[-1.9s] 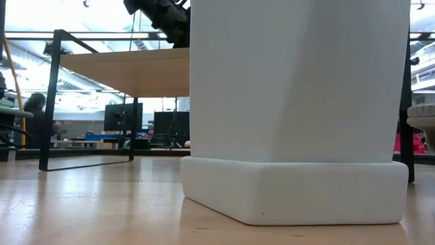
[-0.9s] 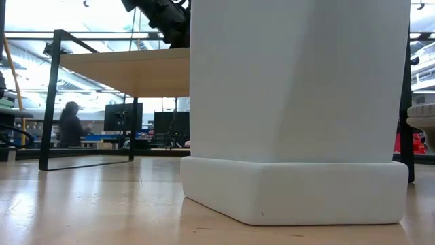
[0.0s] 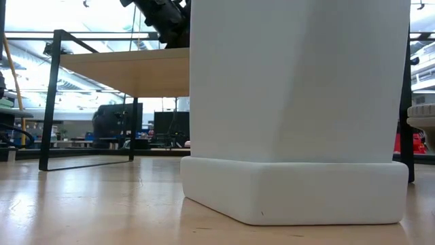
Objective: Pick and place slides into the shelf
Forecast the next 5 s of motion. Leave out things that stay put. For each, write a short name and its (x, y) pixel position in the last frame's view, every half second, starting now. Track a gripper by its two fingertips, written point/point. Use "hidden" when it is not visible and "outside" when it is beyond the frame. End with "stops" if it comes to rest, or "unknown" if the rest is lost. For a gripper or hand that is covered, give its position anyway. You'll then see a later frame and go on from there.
white slide sandal: (427, 124) (428, 123) (428, 123) (428, 123) (428, 123) (428, 123) (428, 123) (428, 125) (426, 129) (424, 133) hidden
black robot gripper: (205, 61)/(215, 51) (208, 63)/(217, 53) (209, 63)/(218, 53) (204, 58)/(213, 47) (198, 52)/(205, 42) stops

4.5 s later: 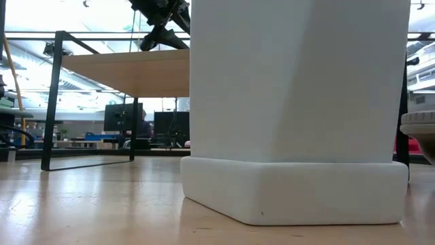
black robot gripper: (197, 53)/(204, 45) (197, 53)/(204, 45) (198, 53)/(203, 46) (198, 52)/(203, 46) (198, 52)/(205, 44) (209, 22)/(215, 10) outside outside outside outside outside

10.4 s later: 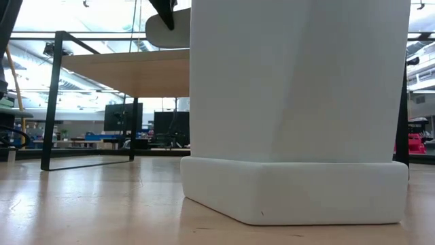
white slide sandal: (193, 27) (198, 25) (211, 0) hidden hidden hidden hidden hidden hidden hidden hidden
black robot gripper: (172, 30)/(176, 31) (179, 27)/(184, 28) outside outside outside outside outside (141, 10)/(187, 5) (141, 10)/(188, 5) (141, 10)/(188, 7) (140, 11)/(188, 10)

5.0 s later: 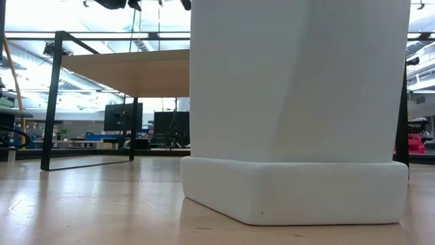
white slide sandal: hidden hidden (197, 0) (184, 2) (170, 5) (159, 6) (149, 7) (140, 8) (125, 13) (111, 19) (116, 18)
black robot gripper: (140, 11)/(188, 10) (182, 2)/(190, 0) (182, 3)/(186, 0) (176, 8)/(182, 3) (170, 13)/(178, 6) (158, 14)/(168, 6) (141, 12)/(153, 4) (125, 9)/(138, 2) (112, 16)/(126, 4) (103, 26)/(118, 8) (106, 24)/(122, 6)

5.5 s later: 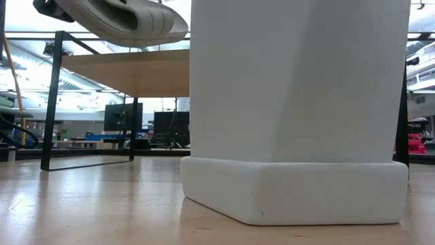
white slide sandal: (120, 16) (116, 18) (112, 20) (111, 21) (111, 22) (112, 23) (109, 24) (106, 26) stops
black robot gripper: (109, 23)/(125, 3) (106, 29)/(126, 6) (104, 34)/(127, 8) (103, 38)/(128, 11) (103, 40)/(129, 13) (103, 42)/(130, 16) (102, 43)/(133, 15) (100, 42)/(137, 13) (99, 42)/(141, 12) (93, 37)/(141, 6) (88, 33)/(140, 1)

